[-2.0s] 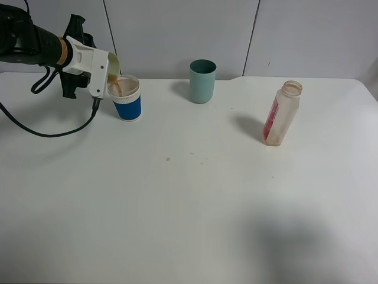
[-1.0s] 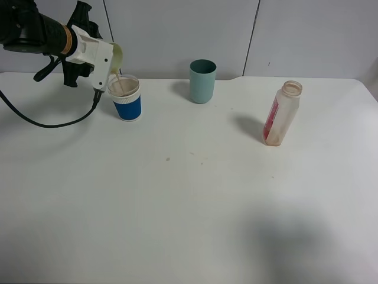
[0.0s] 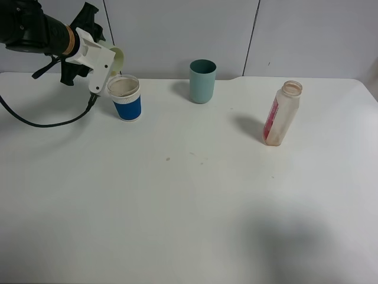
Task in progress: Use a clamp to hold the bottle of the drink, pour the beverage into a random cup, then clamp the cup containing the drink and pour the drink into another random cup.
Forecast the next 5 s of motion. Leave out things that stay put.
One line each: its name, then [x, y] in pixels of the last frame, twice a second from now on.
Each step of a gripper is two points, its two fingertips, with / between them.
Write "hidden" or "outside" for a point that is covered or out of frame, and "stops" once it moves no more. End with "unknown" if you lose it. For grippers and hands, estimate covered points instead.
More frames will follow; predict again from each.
light green cup: [100, 54] [105, 52] [111, 47] [107, 45] [94, 50] [82, 59] [69, 73] [61, 89] [74, 111] [78, 109] [81, 105]
black robot gripper: [103, 35]/[90, 72] [99, 30]/[100, 70] [98, 27]/[113, 65] [91, 31]/[114, 62] [77, 39]/[106, 66] [64, 52]/[97, 74] [51, 71]/[86, 86] [44, 91]/[80, 99] [58, 112]/[91, 118] [62, 109]/[96, 116] [65, 106]/[99, 111]

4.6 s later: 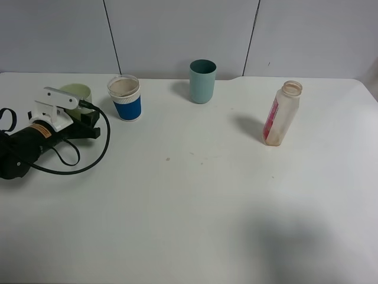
black robot gripper: [63, 108]/[97, 114] [65, 105]/[99, 111] [66, 103]/[102, 107] [66, 102]/[102, 106] [65, 102]/[103, 105] [62, 102]/[104, 103] [54, 91]/[99, 90] [40, 68]/[85, 65] [28, 47]/[73, 41] outside outside

